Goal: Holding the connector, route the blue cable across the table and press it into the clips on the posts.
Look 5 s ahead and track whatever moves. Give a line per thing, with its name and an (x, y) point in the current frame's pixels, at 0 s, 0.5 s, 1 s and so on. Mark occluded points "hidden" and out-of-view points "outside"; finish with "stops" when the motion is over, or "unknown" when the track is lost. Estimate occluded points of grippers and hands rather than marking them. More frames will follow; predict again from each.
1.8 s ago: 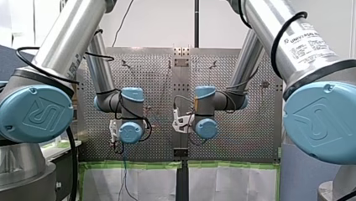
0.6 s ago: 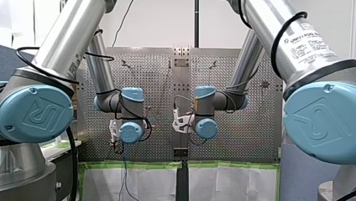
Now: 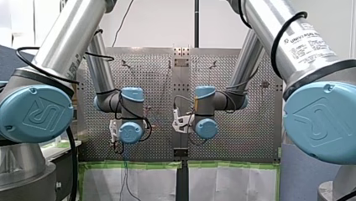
blue cable: (125, 167) (125, 167) (125, 167) (126, 167) (126, 168) (126, 168) (127, 167) (131, 160) (132, 151) (124, 139) (117, 128)
robot's left gripper: (145, 121) (145, 121) (145, 121) (143, 125) (143, 126) (143, 126) (143, 126) (146, 115) (143, 99) (133, 88) (122, 75)
robot's right gripper: (190, 120) (190, 120) (190, 120) (191, 124) (193, 137) (193, 137) (193, 137) (185, 121) (179, 101) (174, 75) (169, 68)

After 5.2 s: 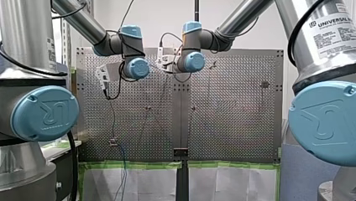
blue cable: (114, 123) (109, 116) (106, 116) (103, 115) (101, 114) (102, 115) (103, 115) (104, 115) (103, 115) (109, 116) (110, 116)
robot's left gripper: (121, 69) (116, 63) (114, 62) (111, 60) (107, 60) (111, 62) (114, 66) (115, 71) (108, 73) (111, 74) (114, 65)
robot's right gripper: (167, 68) (164, 64) (161, 72) (160, 63) (159, 62) (162, 59) (162, 53) (164, 50) (160, 55) (159, 63) (160, 68)

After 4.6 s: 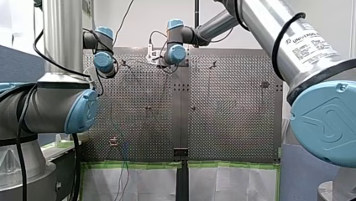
blue cable: (110, 116) (110, 116) (109, 117) (107, 117) (108, 117) (108, 117) (105, 117) (104, 117) (105, 119) (110, 124) (116, 131)
robot's left gripper: (111, 72) (116, 63) (126, 61) (129, 58) (131, 59) (134, 60) (136, 65) (135, 67) (132, 66) (131, 72) (132, 85)
robot's right gripper: (159, 64) (160, 68) (160, 69) (160, 69) (160, 69) (160, 69) (160, 69) (160, 70) (161, 74) (161, 78) (163, 90)

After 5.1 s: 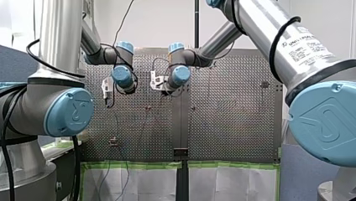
blue cable: (117, 132) (109, 135) (103, 134) (101, 131) (102, 128) (100, 126) (101, 125) (102, 124) (104, 122) (107, 120) (107, 119)
robot's left gripper: (132, 88) (135, 101) (136, 106) (136, 109) (136, 108) (136, 109) (135, 107) (137, 109) (137, 111) (142, 110) (152, 94)
robot's right gripper: (163, 92) (166, 100) (169, 107) (167, 105) (170, 107) (175, 106) (177, 105) (177, 105) (177, 104) (178, 101) (178, 94)

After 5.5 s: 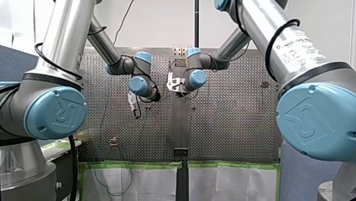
blue cable: (104, 118) (107, 118) (107, 118) (107, 118) (107, 118) (106, 118) (106, 117) (108, 115) (111, 112) (114, 109) (115, 108)
robot's left gripper: (159, 95) (162, 101) (160, 104) (160, 104) (161, 102) (161, 102) (161, 99) (162, 94) (161, 78) (159, 62) (161, 65)
robot's right gripper: (178, 93) (178, 93) (179, 97) (179, 98) (179, 98) (180, 98) (180, 98) (181, 88) (184, 72) (188, 57) (190, 60)

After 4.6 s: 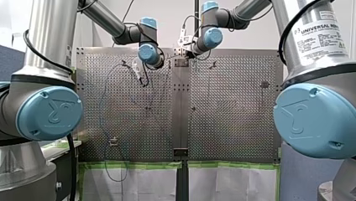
robot's left gripper: (161, 62) (161, 65) (161, 67) (158, 68) (157, 68) (157, 67) (161, 62) (171, 53) (180, 49) (181, 54) (184, 59)
robot's right gripper: (188, 55) (190, 60) (193, 62) (197, 62) (198, 62) (197, 62) (198, 59) (200, 56) (203, 56) (205, 54) (205, 54)

